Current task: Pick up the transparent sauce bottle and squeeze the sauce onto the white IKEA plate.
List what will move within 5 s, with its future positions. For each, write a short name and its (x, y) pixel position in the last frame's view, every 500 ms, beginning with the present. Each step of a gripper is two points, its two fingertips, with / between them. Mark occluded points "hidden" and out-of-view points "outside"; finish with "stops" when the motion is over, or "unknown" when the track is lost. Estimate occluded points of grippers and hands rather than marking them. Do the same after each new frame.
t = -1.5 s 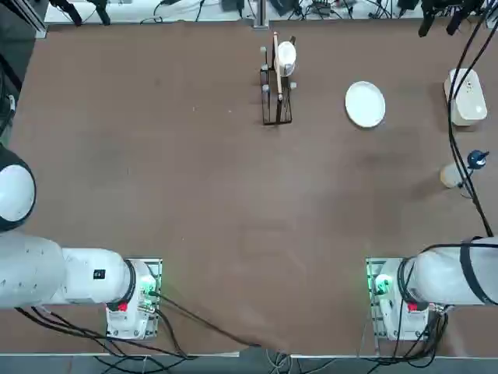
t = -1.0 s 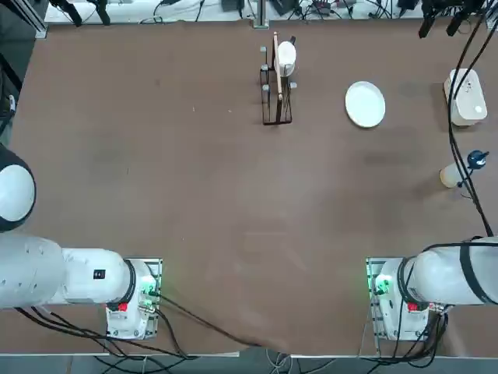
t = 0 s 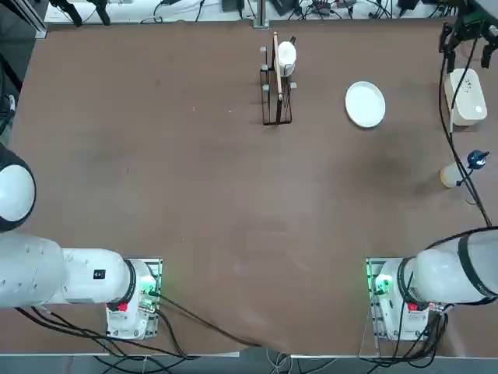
transparent sauce bottle with blue cap: (461, 170) (461, 170) (461, 170) (461, 170) (461, 170) (461, 170) (461, 170) (462, 170) (459, 164) (443, 137) (418, 102)
right gripper: (450, 72)/(485, 67) (453, 96)/(478, 84) (455, 119)/(471, 100) (456, 146)/(467, 125) (458, 164)/(468, 143) (459, 170)/(470, 150) (461, 173)/(472, 153) (470, 175)/(477, 155) (471, 172)/(475, 154) (458, 145)/(460, 129) (434, 109)/(434, 93)

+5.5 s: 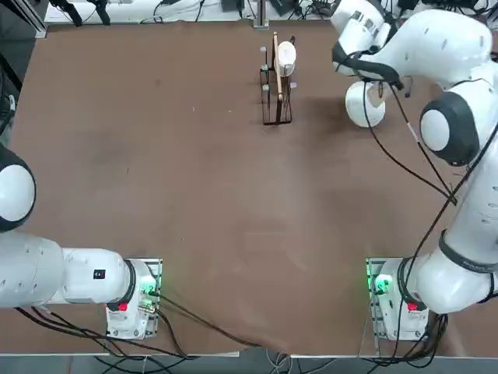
transparent sauce bottle with blue cap: (384, 83) (358, 84) (349, 87) (343, 89) (338, 91) (336, 95) (336, 97) (336, 95) (340, 90) (344, 87) (350, 85)
right gripper: (400, 88)/(395, 73) (372, 92)/(366, 76) (360, 95)/(355, 79) (353, 97)/(348, 80) (346, 100)/(342, 82) (341, 106)/(338, 86) (341, 108)/(337, 89) (341, 107)/(339, 87) (344, 103)/(342, 83) (348, 99)/(346, 79) (354, 98)/(352, 77)

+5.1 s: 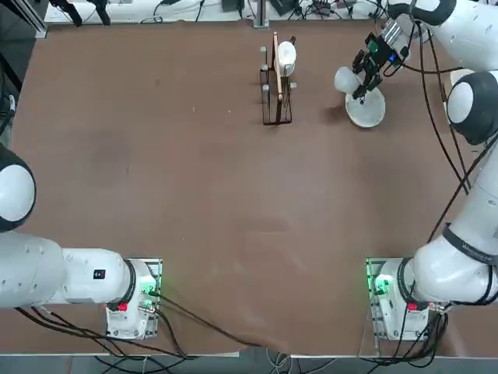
transparent sauce bottle with blue cap: (351, 85) (356, 86) (360, 89) (360, 95) (361, 101) (353, 103) (347, 97) (346, 88) (351, 84) (355, 90) (355, 91)
right gripper: (356, 98)/(353, 76) (360, 100)/(359, 77) (364, 103)/(362, 80) (364, 109)/(361, 86) (364, 115)/(361, 92) (356, 117)/(354, 93) (349, 111)/(349, 88) (348, 101)/(349, 79) (353, 98)/(355, 76) (358, 103)/(359, 81) (360, 104)/(359, 82)

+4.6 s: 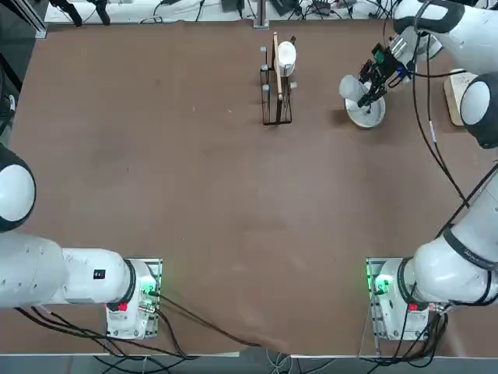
transparent sauce bottle with blue cap: (356, 92) (354, 91) (353, 91) (354, 92) (356, 93) (365, 93) (380, 92) (398, 96) (422, 105) (445, 114) (460, 139)
right gripper: (360, 105)/(360, 83) (360, 103)/(359, 82) (360, 101)/(357, 81) (362, 102)/(359, 83) (367, 101)/(363, 83) (379, 98)/(374, 81) (395, 94)/(390, 79) (414, 97)/(410, 83) (437, 107)/(434, 92) (460, 117)/(458, 102) (473, 143)/(473, 128)

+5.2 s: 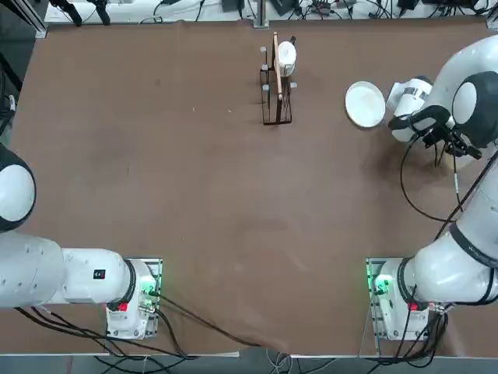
transparent sauce bottle with blue cap: (468, 151) (462, 161) stops
right gripper: (480, 157)/(480, 141) (475, 165)/(477, 149) (478, 166)/(479, 150) (477, 168)/(478, 151) (474, 170)/(477, 150) (469, 171)/(474, 148) (463, 167)/(468, 145) (447, 147)/(451, 127) (425, 116)/(419, 101) (414, 92)/(397, 82) (409, 71)/(403, 67)

